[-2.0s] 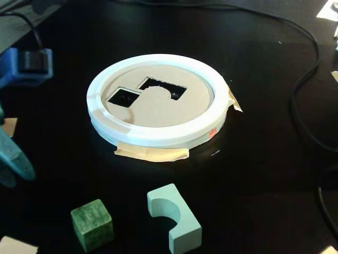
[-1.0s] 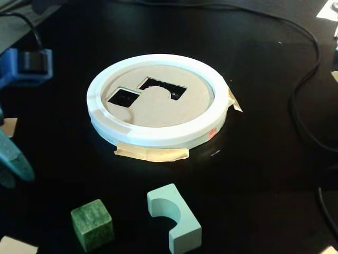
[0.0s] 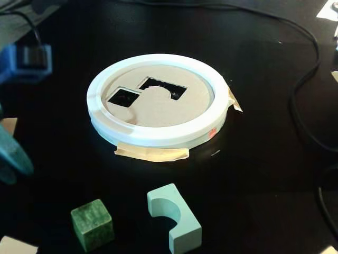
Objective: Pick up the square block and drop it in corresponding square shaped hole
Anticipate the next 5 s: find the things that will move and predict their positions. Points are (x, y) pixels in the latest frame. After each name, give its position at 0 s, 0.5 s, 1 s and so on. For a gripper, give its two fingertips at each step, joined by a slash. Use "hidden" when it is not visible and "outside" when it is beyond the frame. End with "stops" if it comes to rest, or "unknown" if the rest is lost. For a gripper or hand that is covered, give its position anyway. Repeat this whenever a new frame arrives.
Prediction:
green cube block: (92, 225) (92, 225) (92, 225) (92, 225) (92, 225) (87, 220) (84, 206) (97, 157) (117, 76) (126, 79) (123, 84)
gripper: (26, 192)/(43, 187) (30, 142)/(45, 132) (56, 139)/(84, 159) (75, 183)/(107, 217) (77, 202)/(108, 239) (77, 203)/(95, 224) (77, 203)/(89, 217) (95, 147)/(108, 157) (107, 65)/(121, 68) (118, 79)/(133, 82) (118, 81)/(132, 84)

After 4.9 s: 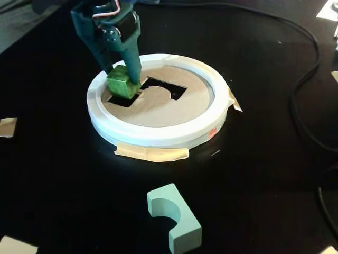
green cube block: (124, 82) (123, 91) (123, 95) stops
gripper: (117, 81)/(132, 83) (118, 82)/(134, 85) (108, 84)/(143, 92) (115, 81)/(152, 88) (126, 96)/(162, 103) (124, 112)/(160, 121) (125, 89)/(164, 94) (82, 74)/(125, 79) (34, 117)/(57, 99) (37, 183)/(55, 174) (37, 186)/(56, 179)

